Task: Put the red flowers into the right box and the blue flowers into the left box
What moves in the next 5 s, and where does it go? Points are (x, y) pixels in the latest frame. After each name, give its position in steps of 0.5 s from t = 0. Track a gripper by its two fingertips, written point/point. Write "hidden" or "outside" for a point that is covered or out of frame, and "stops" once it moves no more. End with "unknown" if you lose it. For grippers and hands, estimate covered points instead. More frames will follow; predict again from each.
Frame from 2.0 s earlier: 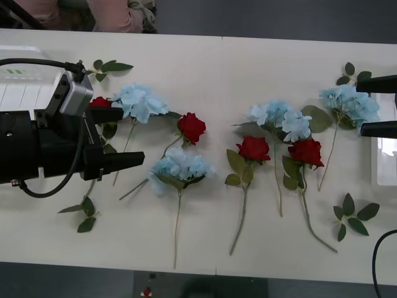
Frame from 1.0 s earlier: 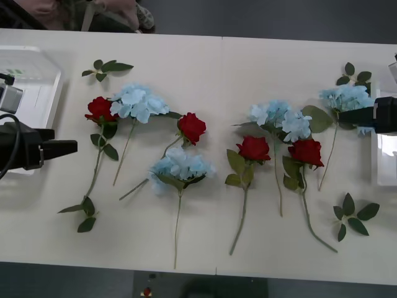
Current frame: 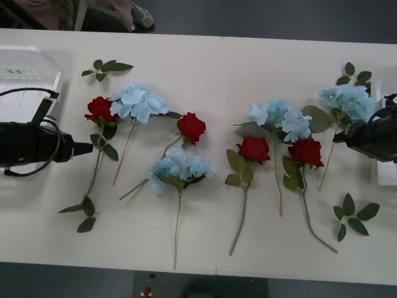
red rose with leaves: (101, 133) (102, 134) (102, 134) (101, 133) (106, 121) (123, 71) (181, 45) (226, 32) (262, 29) (271, 28) (274, 28)
robot's left gripper: (91, 147)/(68, 138) (109, 141)/(86, 132) (112, 147)/(95, 139) (101, 141)/(101, 141) (104, 131)/(104, 131) (119, 90)/(119, 90) (168, 39)/(168, 39) (228, 25)/(228, 25) (257, 9)/(257, 9) (266, 8)/(266, 8) (266, 8)/(266, 8)
robot's right gripper: (337, 140)/(368, 154) (327, 137)/(358, 148) (332, 142)/(344, 146) (336, 144)/(337, 144) (334, 143)/(334, 143) (318, 125)/(341, 131) (323, 119)/(351, 114) (327, 114)/(343, 93) (277, 95)/(292, 71) (242, 87)/(256, 70) (249, 80)/(249, 80)

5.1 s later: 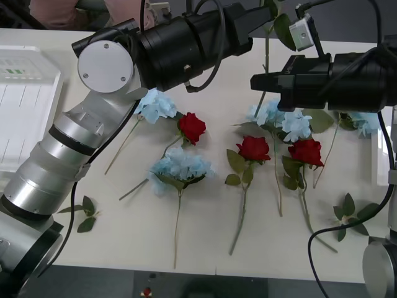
red rose with leaves: (274, 28) (285, 29) (332, 44) (393, 65) hidden hidden (395, 119) (391, 120) stops
blue hydrangea: (144, 113) (144, 113) (144, 113) (144, 113) (144, 113) (144, 113) (144, 113) (144, 114) (114, 87) (84, 60) (27, 96)
robot's left gripper: (269, 8)/(263, 9) (283, 5)/(252, 11) (251, 26)/(226, 31) (148, 131)/(130, 121) (120, 146)/(98, 135) (125, 139)/(103, 128) (136, 132)/(115, 119) (137, 129)/(132, 126) (133, 127)/(133, 127) (68, 83)/(67, 82) outside
robot's right gripper: (252, 80)/(252, 80) (255, 81)/(255, 80) (301, 83)/(301, 82) outside outside outside outside outside (335, 129)/(366, 140) (315, 137)/(345, 148) (322, 142)/(342, 149)

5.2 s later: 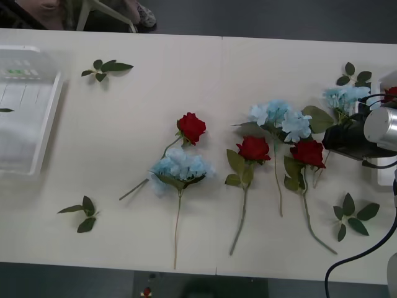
blue hydrangea: (4, 111) (9, 121) (10, 124) (10, 124) (10, 124) hidden hidden (10, 124) stops
blue hydrangea: (343, 119) (341, 97) (334, 56) (290, 40) (255, 29) (241, 25) (243, 25) (246, 25) (244, 25) hidden hidden
robot's left gripper: outside outside outside (61, 85)/(34, 83) (110, 73)/(89, 78) (180, 76)/(158, 78) (245, 94)/(214, 85) (261, 114)/(248, 107) (251, 108)/(251, 108) (173, 77)/(173, 77) (49, 87)/(49, 87)
robot's right gripper: (328, 144)/(337, 147) (332, 140)/(332, 140) (328, 91)/(329, 91) (294, 70)/(294, 70) (251, 49)/(251, 49) (243, 46)/(243, 46) (243, 46)/(243, 46) (243, 46)/(243, 46) (243, 46)/(243, 46) (243, 45)/(243, 47) (255, 43)/(255, 45)

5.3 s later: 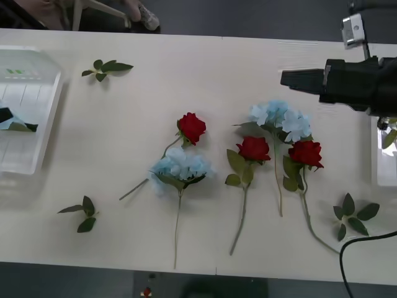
red rose with leaves: (305, 179) (305, 179) (305, 179) (305, 179) (307, 181) (309, 182) (316, 186) (371, 158) hidden hidden hidden
robot's left gripper: (8, 113)/(8, 113) outside outside (5, 137)/outside (7, 113)/outside (79, 117)/(48, 109) (127, 110)/(98, 96) (165, 131)/(139, 115) (184, 151)/(162, 133) (184, 153)/(161, 135) (174, 150)/(164, 142)
robot's right gripper: (282, 77)/(290, 83) (298, 139)/(319, 150) (323, 173)/(356, 181) (315, 172)/(349, 179) (299, 179)/(331, 184) (302, 176)/(319, 178) (316, 178)/(316, 178) (368, 151)/(368, 151) outside outside outside

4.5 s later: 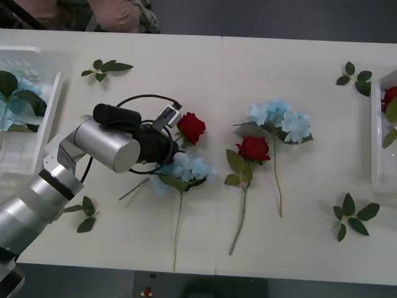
red rose with bare stem: (177, 143) (177, 143) (176, 138) (185, 76) (209, 43) (236, 44) (256, 47) (256, 47) (255, 46) (259, 45) (267, 45)
robot's left gripper: (184, 153)/(161, 135) (174, 150)/(164, 142) (170, 145)/(170, 144) (174, 83)/(174, 83) (211, 47)/(211, 46) (243, 15)/(242, 15) (259, 35)/(259, 35) (259, 35)/(259, 35) (259, 35)/(259, 35) (262, 35)/(256, 35) (279, 35)/(243, 35)
robot's right gripper: outside outside (393, 103)/outside (331, 110)/(361, 116) (305, 90)/(325, 82) (297, 86)/(302, 69) (268, 94)/(272, 79) (263, 95)/(266, 84) (247, 99)/(249, 93) (243, 95)/(243, 95) (251, 96)/(251, 96)

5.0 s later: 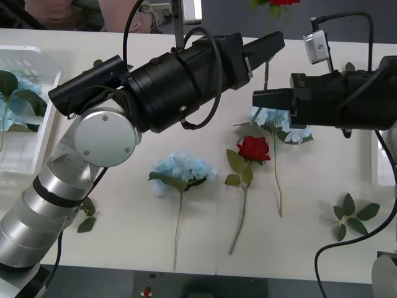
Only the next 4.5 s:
red rose with bare stem: (267, 45) (350, 47) hidden hidden hidden hidden hidden hidden hidden hidden
blue hydrangea: (182, 187) (182, 187) (182, 187) (182, 187) (182, 187) (182, 186) (183, 185) (183, 184) (183, 181) (109, 146)
robot's left gripper: (279, 35)/(243, 35) (263, 37)/(232, 40) (211, 166)/(190, 151) (189, 239)/(167, 217) (176, 237)/(151, 218) (192, 211)/(167, 194) (200, 213)/(174, 194) (190, 207)/(181, 201) (183, 203)/(183, 202) (125, 167)/(125, 167)
robot's right gripper: (251, 96)/(251, 96) (342, 107)/(342, 107) outside outside outside outside (307, 127)/(337, 134) (265, 140)/(296, 143) (271, 154)/(303, 158) (267, 161)/(295, 163)

